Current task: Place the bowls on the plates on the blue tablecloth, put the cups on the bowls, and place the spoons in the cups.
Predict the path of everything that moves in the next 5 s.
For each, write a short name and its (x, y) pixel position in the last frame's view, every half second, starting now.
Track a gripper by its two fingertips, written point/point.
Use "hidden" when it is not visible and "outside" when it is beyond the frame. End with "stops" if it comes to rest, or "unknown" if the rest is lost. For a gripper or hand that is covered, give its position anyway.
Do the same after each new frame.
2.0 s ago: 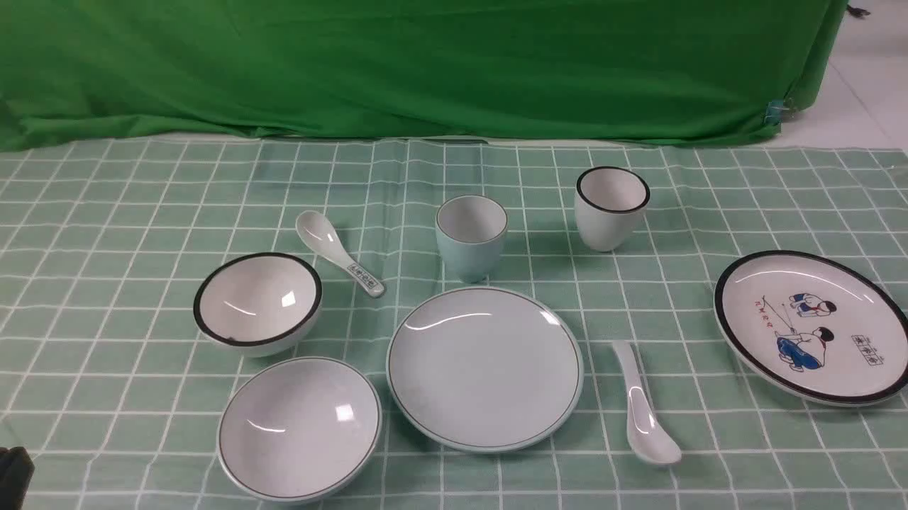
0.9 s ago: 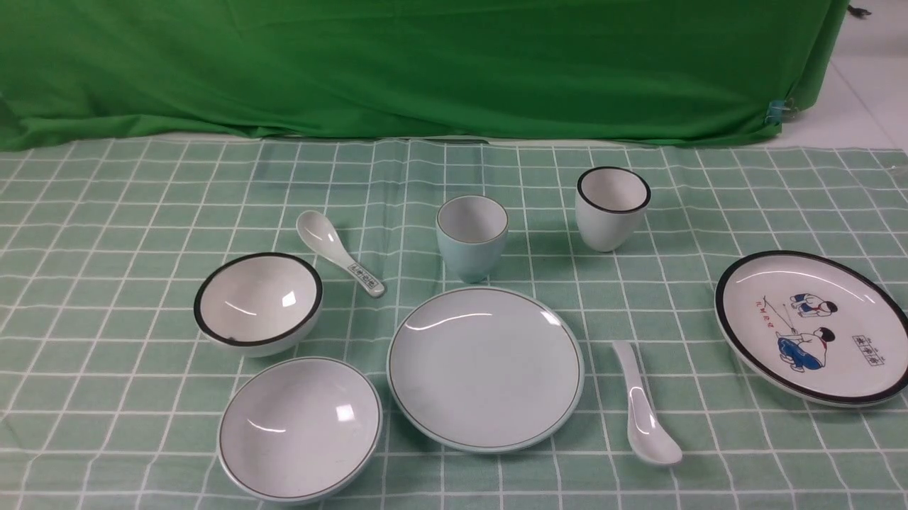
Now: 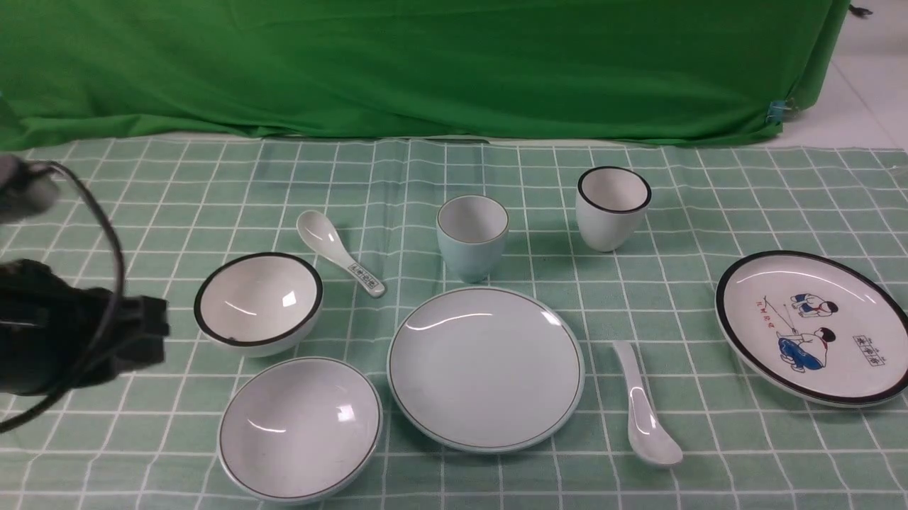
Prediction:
pale blue bowl: (299, 429) (299, 429) (300, 432) (314, 408) (420, 320) (472, 342) (492, 351) stops
pale blue cup: (471, 237) (471, 237) (471, 237) (471, 237) (471, 237) (471, 237) (471, 237) (475, 249) (485, 287) (494, 324) (504, 336)
robot's left gripper: (139, 344)/(141, 344) (236, 413)/(241, 414) (201, 410)/(258, 417) (228, 431)/(249, 433) (387, 293)/(389, 293) (437, 333)/(441, 334) (423, 221)/(468, 227) (438, 232)/(469, 232) (462, 236)/(466, 237) (461, 307)/(465, 307) (440, 277)/(478, 286)
robot's right gripper: outside (805, 295)/(808, 294) (701, 302)/(703, 301) (698, 295)/(701, 293) (751, 292)/(755, 291) (827, 322)/(835, 318) (822, 318)/(832, 313) (822, 317)/(832, 312) (811, 308)/(824, 302) (802, 297)/(814, 290) (791, 270)/(793, 269)

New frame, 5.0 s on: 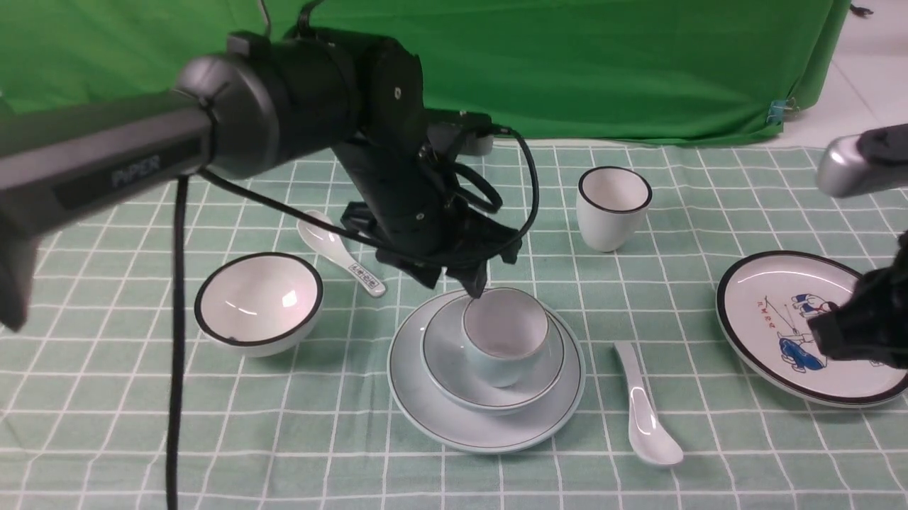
plain pale ceramic spoon: (645, 409) (645, 409) (645, 409) (653, 286) (505, 238) (498, 257) (491, 277) (484, 296) stops
robot's left gripper: (440, 277)/(478, 286) (391, 235)/(398, 237) (257, 338)/(258, 338) (241, 326)/(242, 326) (246, 317)/(247, 317) (240, 326)/(242, 326) (241, 325)/(242, 325) (260, 302)/(261, 303) (225, 329)/(226, 329) (86, 384)/(87, 384) (73, 389)/(74, 390)
robot's right gripper: (791, 270)/(793, 269) (653, 304)/(696, 296) (574, 338)/(608, 328) (573, 170)/(590, 163) (459, 137)/(479, 126) (448, 174)/(467, 165) (439, 220)/(469, 204) (844, 240)/(847, 238) outside outside outside

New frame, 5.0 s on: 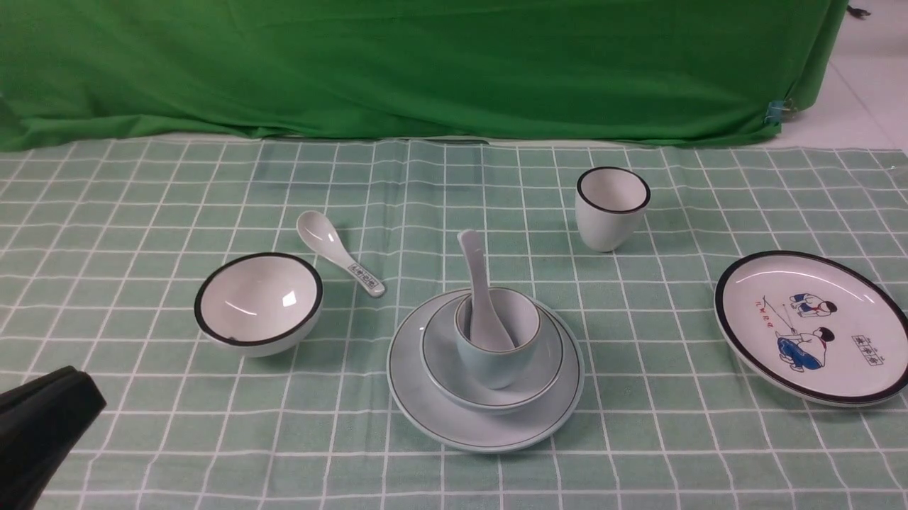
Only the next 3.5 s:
robot's left gripper: (73, 389)/(74, 390) (11, 434)/(13, 434) (33, 471)/(35, 471) stops

